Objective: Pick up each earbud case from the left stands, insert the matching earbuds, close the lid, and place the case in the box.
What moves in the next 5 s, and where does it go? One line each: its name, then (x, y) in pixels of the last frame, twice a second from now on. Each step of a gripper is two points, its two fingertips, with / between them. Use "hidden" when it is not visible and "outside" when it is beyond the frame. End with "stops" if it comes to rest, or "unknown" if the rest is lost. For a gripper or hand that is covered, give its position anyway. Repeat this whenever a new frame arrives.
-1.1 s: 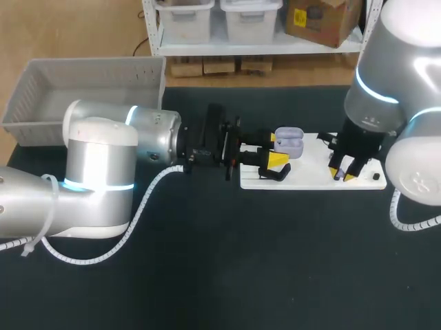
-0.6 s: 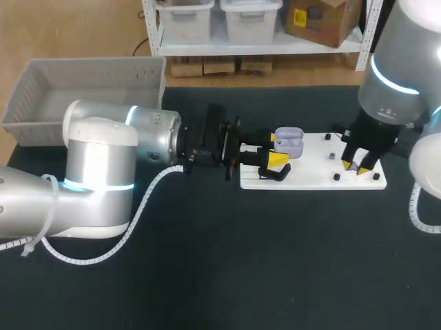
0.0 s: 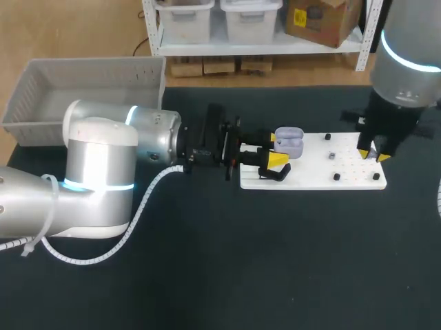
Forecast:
purple earbud: (372, 154) (361, 143) (353, 135) (340, 131) (308, 129) (289, 133) (286, 134) (286, 134) (286, 136) stops
robot's right gripper: (368, 157)/(377, 159) (352, 146)/(362, 146) (354, 141)/(364, 141) (335, 134)/(346, 133) (303, 133)/(313, 131) (284, 136)/(294, 134) (281, 136)/(291, 134) (281, 138)/(290, 135) stops

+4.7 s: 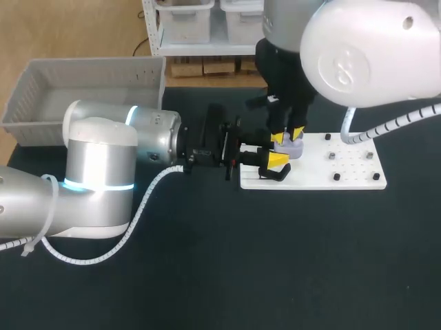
purple earbud case: (289, 142) (289, 142) (289, 142) (289, 142) (289, 142) (289, 142) (288, 142) (287, 141) (287, 140) (235, 99) (204, 74)
robot's left gripper: (288, 147)/(288, 156) (289, 147)/(288, 156) (288, 147)/(288, 156) (289, 147)/(288, 156) (289, 147)/(288, 156) (289, 147)/(288, 156) (289, 147)/(288, 156) (288, 147)/(288, 156) (286, 140)/(286, 150) (242, 100)/(243, 112) (170, 66)/(174, 77)
robot's right gripper: (281, 140)/(290, 138) (281, 141)/(289, 138) (280, 141)/(288, 138) (272, 133)/(302, 125) (292, 106)/(343, 110) (301, 112)/(350, 120) (299, 133)/(347, 141) (303, 125)/(354, 133) (327, 116)/(388, 118) (339, 122)/(399, 125) (339, 123)/(399, 126)

